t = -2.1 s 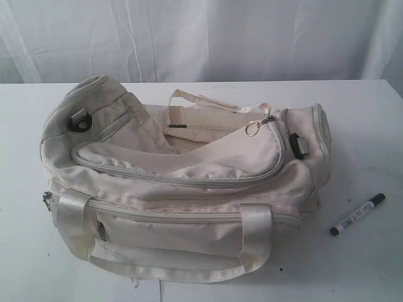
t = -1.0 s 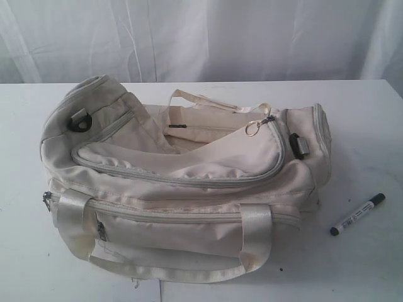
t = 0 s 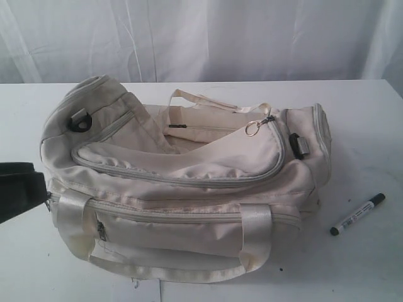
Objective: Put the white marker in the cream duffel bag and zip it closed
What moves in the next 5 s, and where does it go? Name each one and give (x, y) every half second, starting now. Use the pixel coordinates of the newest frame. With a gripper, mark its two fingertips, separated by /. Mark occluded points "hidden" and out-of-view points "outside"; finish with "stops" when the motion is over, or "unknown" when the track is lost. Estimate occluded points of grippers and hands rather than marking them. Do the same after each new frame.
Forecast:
robot's left gripper: outside outside/(2, 117) outside/(8, 120) (98, 68)/(120, 73) (188, 85)/(210, 91) (204, 83)/(226, 91) (188, 87)/(209, 96) (197, 86)/(219, 92) (202, 93)/(223, 95) (200, 95)/(219, 92) (207, 110)/(225, 107)
robot's right gripper: outside (384, 85)/outside (342, 115)/(366, 124) (317, 126)/(347, 134) (313, 122)/(342, 128) (301, 135)/(325, 142) (307, 137)/(313, 138) (305, 137)/(310, 139) stops

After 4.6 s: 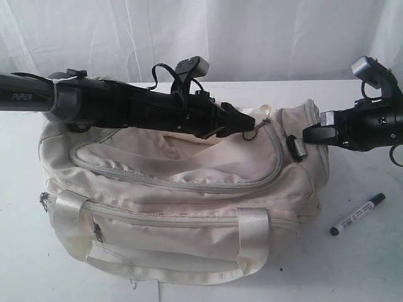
robot's left gripper: (202, 100)/(221, 97) (209, 109)/(227, 106) (215, 108)/(224, 107) (208, 113)/(221, 112) (195, 108)/(214, 109) (199, 105)/(218, 107) (198, 107)/(217, 111) (213, 103)/(228, 107) (220, 96)/(222, 97) (221, 94)/(224, 95) (244, 114)/(246, 116)
robot's right gripper: (304, 138)/(308, 139) (303, 138)/(307, 139) (303, 138)/(307, 139) (303, 138)/(307, 139) (303, 138)/(307, 139) (303, 137)/(306, 138) (301, 136)/(305, 137) (301, 135)/(304, 136) (300, 134)/(304, 135) (300, 134)/(303, 135) (301, 128)/(305, 129)

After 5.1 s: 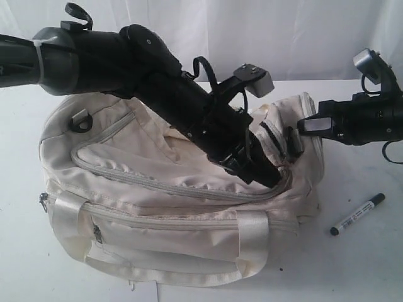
robot's left gripper: (252, 126)/(255, 127) (229, 123)/(232, 125) (225, 146)/(228, 148) (226, 146)/(229, 148) (231, 137)/(234, 139) (233, 131)/(236, 133) (235, 136)/(238, 138) (224, 140)/(226, 143) (175, 154)/(178, 157) (103, 143)/(106, 146) (35, 120)/(39, 122)
robot's right gripper: (301, 128)/(305, 129) (299, 127)/(303, 129) (301, 118)/(306, 120) (305, 93)/(331, 101) (268, 131)/(299, 130) (251, 153)/(282, 151) (259, 150)/(261, 150) (260, 147)/(262, 147) stops

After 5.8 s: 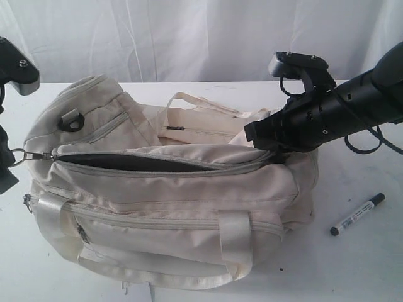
cream duffel bag: (168, 184) (166, 184) (166, 184) (166, 184) (166, 184) (166, 184) (166, 184) (166, 184) (167, 184) (174, 184) (180, 184)
robot's left gripper: outside outside (9, 91)/(14, 94) (10, 91)/(14, 93) (12, 92)/(17, 94) (15, 93)/(19, 95) (17, 88)/(22, 90) (18, 87)/(23, 88) (20, 85)/(24, 87) (21, 85)/(25, 87) (3, 73)/(8, 75)
robot's right gripper: (259, 145)/(261, 145) (260, 144)/(262, 143) (252, 148)/(264, 144) (252, 130)/(272, 118) (212, 161)/(228, 139) (149, 165)/(163, 134) (107, 193)/(119, 160) (101, 174)/(115, 141) (105, 190)/(117, 159) (128, 182)/(129, 179) (136, 178)/(138, 175)

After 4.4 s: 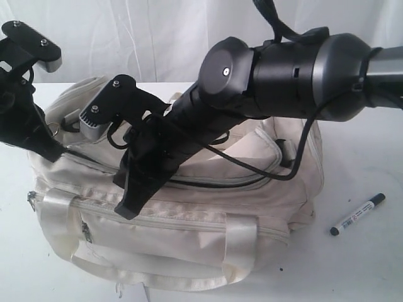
cream duffel bag: (173, 184) (180, 184) (180, 184) (181, 185) (181, 186) stops
robot's left gripper: (20, 85)/(25, 87) (9, 78)/(14, 80) (12, 64)/(18, 66) outside outside outside outside outside outside outside outside
robot's right gripper: (122, 182)/(124, 179) (136, 179)/(138, 176) (136, 176)/(137, 173) (137, 182)/(142, 174) (134, 174)/(150, 147) (187, 183)/(200, 155) (179, 172)/(193, 145) (168, 192)/(184, 165) (160, 213)/(176, 186) (160, 238)/(173, 208) (135, 253)/(151, 223)

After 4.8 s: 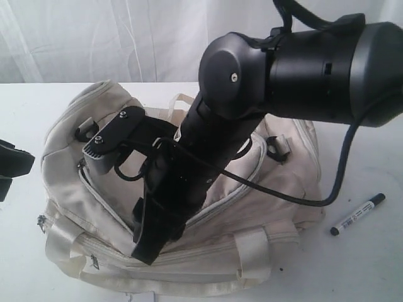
robot's left gripper: outside outside outside outside outside outside/(3, 106) outside/(8, 123) outside/(9, 123) outside/(1, 117) outside (15, 108)/(42, 114)
robot's right gripper: (141, 245)/(156, 214) (132, 250)/(147, 221) (163, 200)/(177, 171) (214, 171)/(227, 143) (230, 162)/(245, 136) (231, 154)/(247, 130) (230, 155)/(250, 133) (239, 162)/(260, 140) (232, 160)/(254, 140) (229, 163)/(248, 140) (217, 167)/(232, 141)

